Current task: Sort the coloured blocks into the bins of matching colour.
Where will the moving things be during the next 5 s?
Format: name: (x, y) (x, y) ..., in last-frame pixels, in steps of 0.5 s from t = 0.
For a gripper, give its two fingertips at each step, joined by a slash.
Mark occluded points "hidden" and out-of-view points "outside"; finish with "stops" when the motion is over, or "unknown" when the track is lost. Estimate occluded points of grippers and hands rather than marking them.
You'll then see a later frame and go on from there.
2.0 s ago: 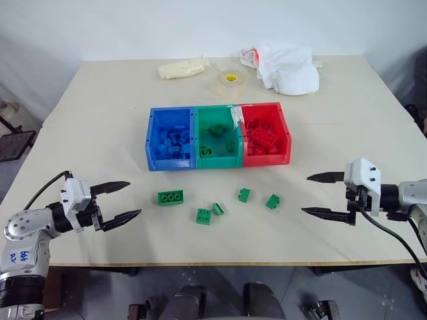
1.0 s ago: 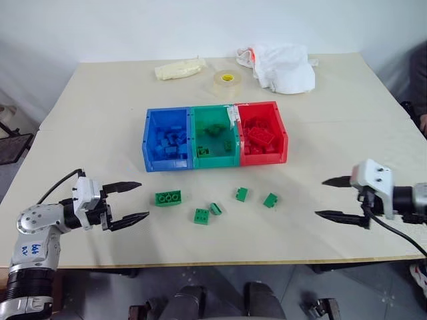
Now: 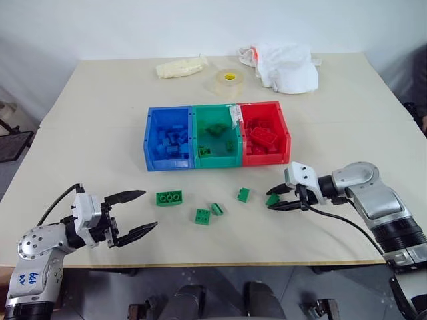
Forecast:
small green block: (273, 199) (246, 143) (225, 141) (204, 138) (200, 138) stops
small green block: (243, 195) (240, 194) (240, 194) (240, 194) (237, 193) (237, 193) (237, 194) (227, 152) (209, 142) stops
long green block: (169, 198) (167, 198) (166, 198) (166, 199) stops
left gripper: (146, 191)/(158, 223) (149, 179)/(161, 209) (149, 175)/(162, 204) (150, 170)/(163, 199) (151, 170)/(162, 199) (151, 177)/(163, 207) (152, 185)/(164, 216) (153, 181)/(165, 212) (155, 176)/(166, 207) (160, 175)/(171, 205) (156, 176)/(165, 206)
right gripper: (266, 193)/(268, 207) (243, 135)/(239, 151) (250, 141)/(244, 164) (256, 146)/(250, 177) (310, 181)/(304, 209) (273, 180)/(269, 202) (238, 188)/(237, 202) (223, 145)/(220, 160) (206, 109)/(194, 135) (240, 145)/(235, 176) (299, 175)/(294, 205)

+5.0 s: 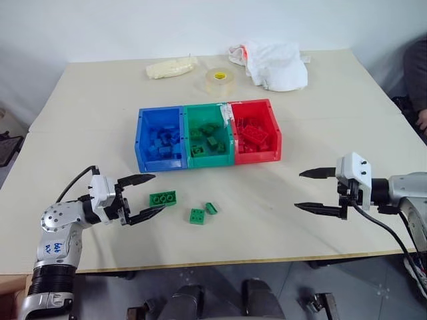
thin green block: (211, 208) (211, 208) (211, 207) (209, 186) (205, 135) (204, 148) (206, 148) (209, 148) (212, 148) stops
square green block: (197, 216) (197, 216) (197, 216) (196, 217) (195, 217) (193, 217) (194, 217) (197, 216) (199, 216) (202, 202) (206, 179)
left gripper: (156, 176)/(165, 206) (155, 186)/(165, 217) (150, 192)/(164, 223) (150, 191)/(164, 222) (152, 186)/(165, 217) (154, 182)/(167, 213) (153, 181)/(165, 211) (156, 194)/(167, 226) (158, 208)/(168, 241) (178, 194)/(188, 223) (191, 172)/(201, 195)
right gripper: (299, 175)/(294, 205) (225, 183)/(228, 215) (211, 196)/(212, 216) (204, 176)/(202, 193) (200, 117)/(192, 139) (219, 127)/(213, 159) (290, 177)/(287, 207) (275, 172)/(274, 203) (260, 168)/(261, 199) (262, 167)/(262, 198) (268, 167)/(266, 197)

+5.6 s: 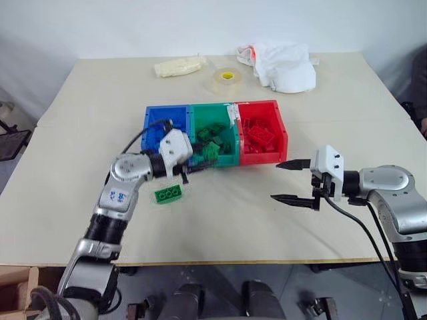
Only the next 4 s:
square green block: (211, 152) (208, 148) (202, 149) (206, 149) (205, 149) (205, 149) (207, 149) (205, 149) (203, 149)
long green block: (168, 194) (168, 194) (163, 195) (166, 195) (165, 195) (170, 186) (197, 131) (200, 135) (204, 138)
left gripper: (206, 146)/(216, 162) (206, 120)/(221, 147) (162, 164)/(173, 195) (125, 201)/(136, 232) (158, 181)/(168, 207) (175, 177)/(180, 193) (198, 123)/(206, 138) (168, 140)/(179, 161) (138, 157)/(153, 183)
right gripper: (276, 166)/(270, 196) (278, 164)/(271, 195) (274, 164)/(270, 195) (265, 163)/(264, 194) (267, 163)/(264, 193) (276, 166)/(270, 197) (282, 166)/(274, 196) (285, 164)/(278, 194) (288, 163)/(282, 192)

